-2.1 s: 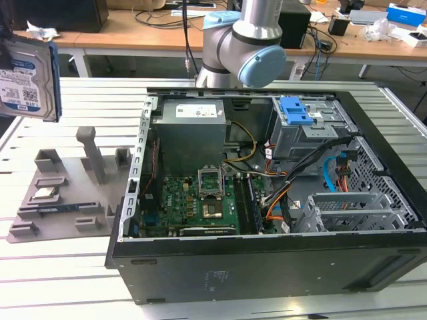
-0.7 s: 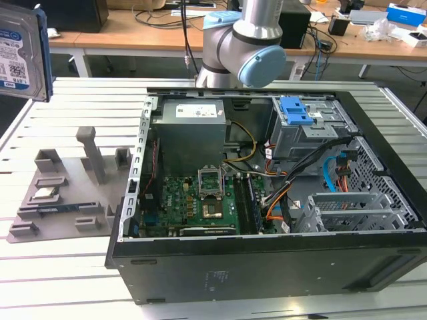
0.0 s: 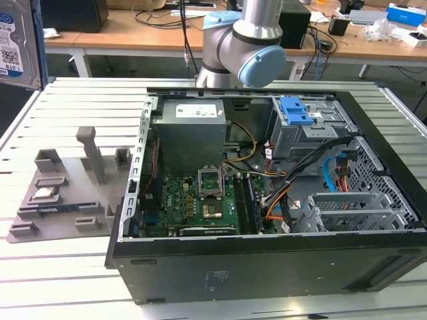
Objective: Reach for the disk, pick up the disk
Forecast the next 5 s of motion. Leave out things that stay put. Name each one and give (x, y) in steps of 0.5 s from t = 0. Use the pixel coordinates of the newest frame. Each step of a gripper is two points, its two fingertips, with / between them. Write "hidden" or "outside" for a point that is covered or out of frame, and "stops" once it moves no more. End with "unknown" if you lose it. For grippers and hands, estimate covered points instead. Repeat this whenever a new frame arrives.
hard disk in blue caddy: (6, 39) (3, 30) (1, 23) (0, 17) (0, 11) (0, 7) (2, 4) (6, 4) (13, 4) (26, 4) (42, 4)

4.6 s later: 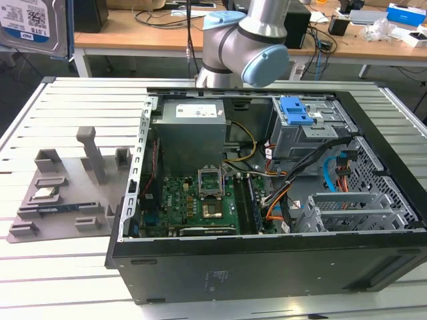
hard disk in blue caddy: (29, 4) (45, 4) (60, 5) (73, 5) (85, 5) (97, 6) (109, 8) (119, 10) (132, 12) (147, 13) (160, 14)

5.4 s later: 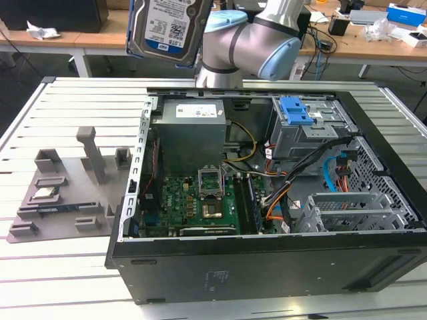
hard disk in blue caddy: (169, 15) (184, 15) (199, 15) (214, 15) (228, 16) (242, 16) (254, 17) (266, 17) (279, 18) (293, 18) (306, 19)

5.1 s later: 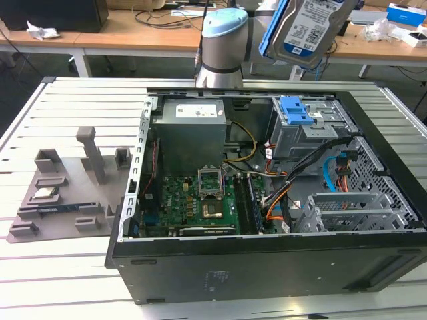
hard disk in blue caddy: (309, 19) (322, 19) (332, 19) (334, 20) (336, 21) (339, 23) (342, 26) (345, 29) (349, 33) (353, 36) (356, 39)
robot gripper: outside outside outside outside outside (353, 4)/(348, 0) (356, 7)/(351, 1) (360, 10)/(355, 3) (365, 13)/(359, 5) (370, 17)/(364, 9) (373, 20)/(367, 12)

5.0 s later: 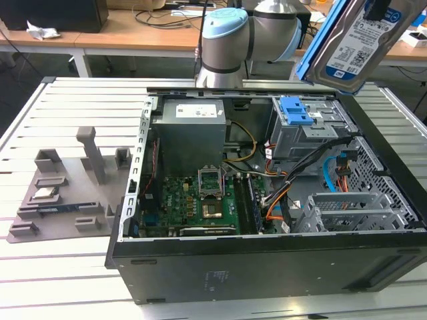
hard disk in blue caddy: (356, 39) (359, 43) (363, 46) (366, 50) (370, 54) (375, 58) (378, 62) (383, 67) (387, 70) (391, 74) (396, 79)
robot gripper: (373, 20)/(367, 12) (377, 23)/(370, 14) (381, 26)/(374, 17) (386, 30)/(379, 21) (391, 34)/(384, 25) (396, 38)/(389, 29) (401, 42)/(393, 33) (407, 47)/(399, 37) (412, 50)/(404, 41) (416, 54)/(408, 44) (422, 59)/(413, 49)

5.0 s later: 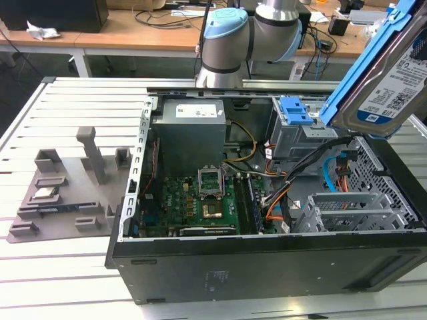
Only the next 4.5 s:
hard disk in blue caddy: (396, 79) (400, 83) (403, 88) (403, 94) (404, 100) (403, 104) (404, 107) (406, 109) (409, 111) (412, 118)
robot gripper: (422, 59)/(413, 49) (425, 64)/(418, 54) (426, 70)/(422, 59) (426, 77)/(422, 66) (426, 84)/(422, 73) (426, 89)/(421, 78) (426, 92)/(422, 81) (426, 94)/(424, 83) (426, 95)/(426, 84) outside

